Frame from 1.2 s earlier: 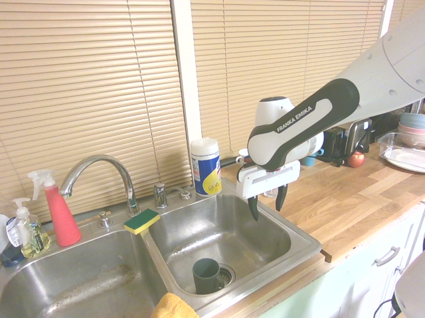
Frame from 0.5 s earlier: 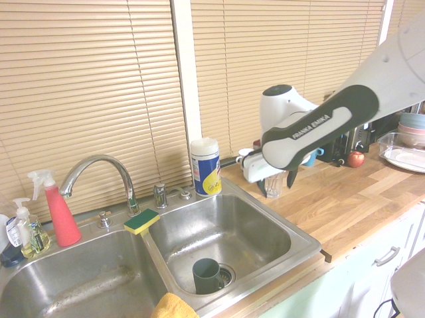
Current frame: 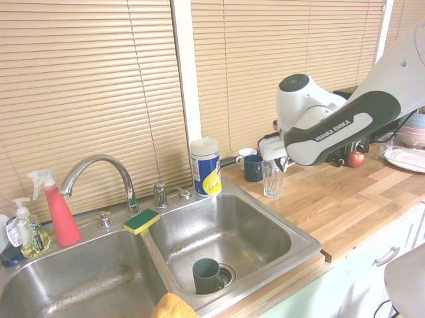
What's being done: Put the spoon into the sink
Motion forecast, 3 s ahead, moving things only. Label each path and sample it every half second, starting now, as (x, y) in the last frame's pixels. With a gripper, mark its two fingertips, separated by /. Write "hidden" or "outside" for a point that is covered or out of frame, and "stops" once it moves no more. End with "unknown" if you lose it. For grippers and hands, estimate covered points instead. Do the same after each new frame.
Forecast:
metal spoon: (276, 177) (276, 177) (276, 177) (277, 174) (278, 170) (280, 165) (264, 159)
robot gripper: (283, 172)/(306, 164) (278, 165)/(302, 159) (278, 163)/(298, 158) (280, 160)/(295, 157) (283, 155)/(292, 153) (286, 150)/(290, 149) (269, 142)/(273, 141)

